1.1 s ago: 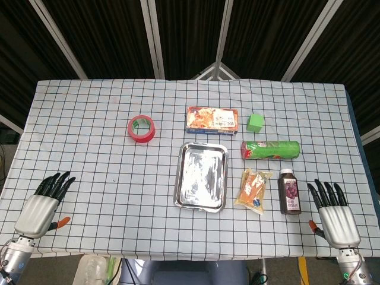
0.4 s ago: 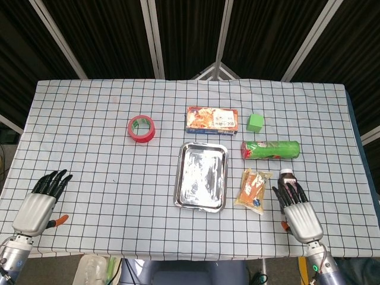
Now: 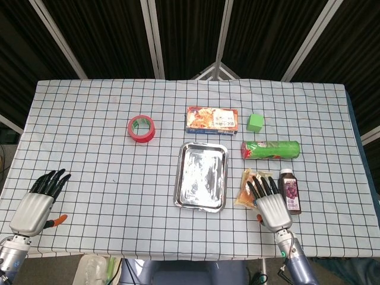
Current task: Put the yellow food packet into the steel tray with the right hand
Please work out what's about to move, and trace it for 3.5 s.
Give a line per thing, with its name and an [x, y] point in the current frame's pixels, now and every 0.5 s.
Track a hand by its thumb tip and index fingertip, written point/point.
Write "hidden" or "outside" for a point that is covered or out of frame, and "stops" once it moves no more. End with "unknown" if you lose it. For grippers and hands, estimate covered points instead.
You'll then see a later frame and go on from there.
yellow food packet: [254, 191] [254, 190] [254, 194] [243, 195] [204, 188] [195, 182] [194, 178] [194, 178]
right robot hand: [258, 216]/[248, 182] [255, 209]/[245, 176] [252, 208]/[246, 185] [242, 208]/[233, 184] [198, 201]/[190, 179] [197, 197]/[185, 169] [231, 201]/[221, 169] [270, 205]/[263, 170]

